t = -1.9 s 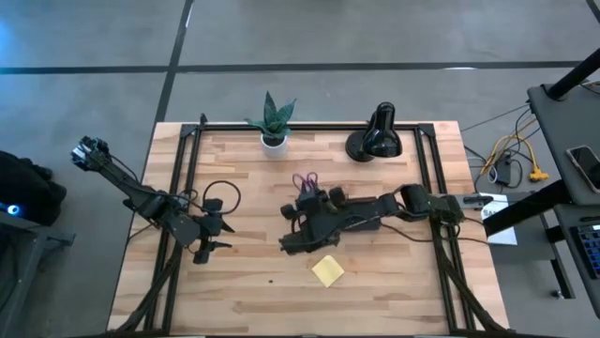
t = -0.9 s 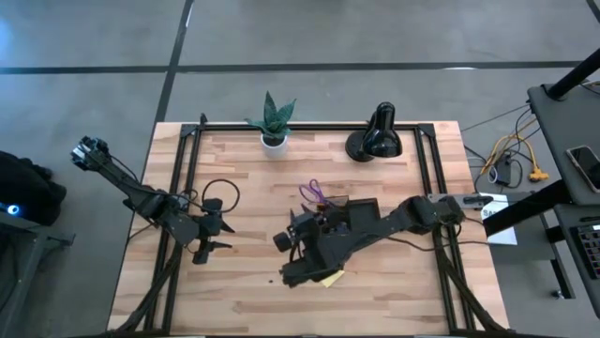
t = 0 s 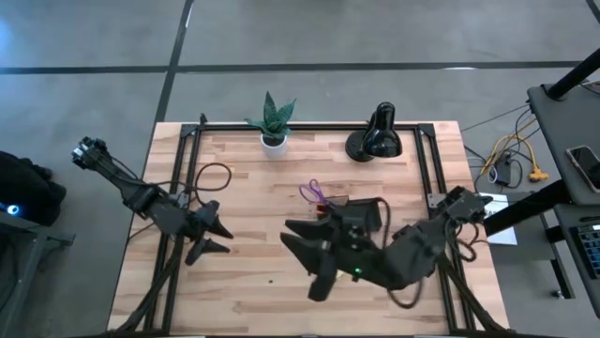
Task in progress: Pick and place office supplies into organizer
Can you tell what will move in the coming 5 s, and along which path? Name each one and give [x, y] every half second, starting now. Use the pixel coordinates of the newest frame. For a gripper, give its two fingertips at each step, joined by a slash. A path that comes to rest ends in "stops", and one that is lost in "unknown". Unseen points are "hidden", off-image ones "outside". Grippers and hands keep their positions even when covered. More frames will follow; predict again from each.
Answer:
robot's right gripper: [280, 234]/[285, 224] [278, 252]/[283, 233] [297, 272]/[309, 259] [333, 291]/[348, 283] [331, 279]/[345, 272] [328, 273]/[341, 264] [328, 273]/[337, 265] [331, 270]/[332, 269] [361, 251]/[361, 251] [379, 220]/[379, 220] [365, 214]/[366, 214]

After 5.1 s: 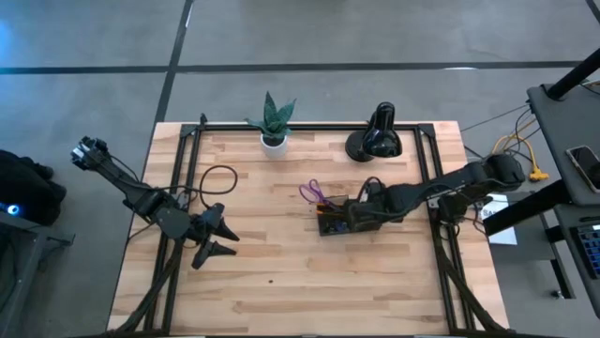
robot's left gripper: [238, 241]/[236, 252] [239, 239]/[237, 250] [239, 239]/[237, 250] [240, 237]/[238, 248] [240, 246]/[238, 257] [235, 242]/[231, 253] [222, 239]/[213, 249] [237, 248]/[227, 260] [241, 208]/[234, 218] [236, 202]/[232, 212] [233, 197]/[229, 207]
robot's right gripper: [363, 214]/[363, 214] [358, 222]/[361, 222] [365, 222]/[376, 220] [311, 248]/[315, 243] [287, 277]/[288, 267] [292, 262]/[293, 254] [284, 250]/[287, 242] [264, 280]/[263, 270] [284, 239]/[283, 231] [326, 224]/[324, 217] [348, 226]/[346, 220]

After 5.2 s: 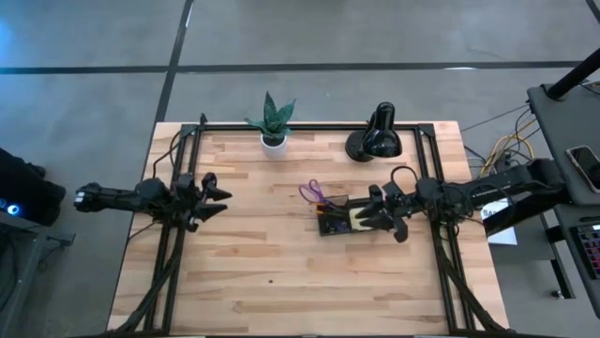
robot's right gripper: [356, 224]/[353, 218] [372, 217]/[369, 212] [375, 207]/[373, 202] [381, 194]/[380, 188] stops

